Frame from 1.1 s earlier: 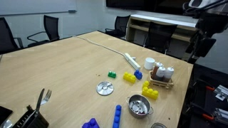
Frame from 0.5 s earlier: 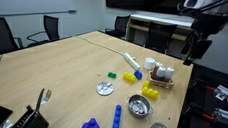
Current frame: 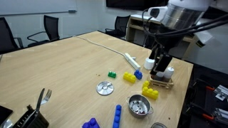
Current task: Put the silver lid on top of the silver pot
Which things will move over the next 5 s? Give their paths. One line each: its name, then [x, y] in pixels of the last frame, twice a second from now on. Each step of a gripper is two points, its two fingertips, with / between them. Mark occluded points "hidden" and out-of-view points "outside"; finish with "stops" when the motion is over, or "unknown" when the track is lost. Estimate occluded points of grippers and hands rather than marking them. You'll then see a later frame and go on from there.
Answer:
gripper: [151, 58]/[152, 73] [129, 70]/[132, 85] [129, 69]/[131, 83] [116, 65]/[120, 77] [109, 72]/[114, 82] [108, 72]/[113, 82] [107, 78]/[113, 87] [105, 81]/[110, 89] [103, 82]/[108, 90] [103, 84]/[105, 88] [105, 86]/[105, 87]

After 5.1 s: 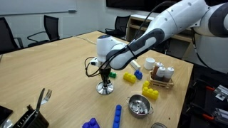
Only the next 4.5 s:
silver pot lid: [105, 88] [104, 87] [108, 87] [116, 94] [126, 94] [136, 89] [140, 93] [138, 100] [138, 102] [139, 103]
gripper: [105, 86]/[105, 87] [105, 86]/[105, 86] [108, 84]/[108, 85] [114, 90]/[114, 90] [135, 104]/[135, 104] [143, 88]/[143, 89] [140, 91]/[140, 92] [137, 98]/[137, 98] [138, 103]/[138, 103] [140, 102]/[140, 102]

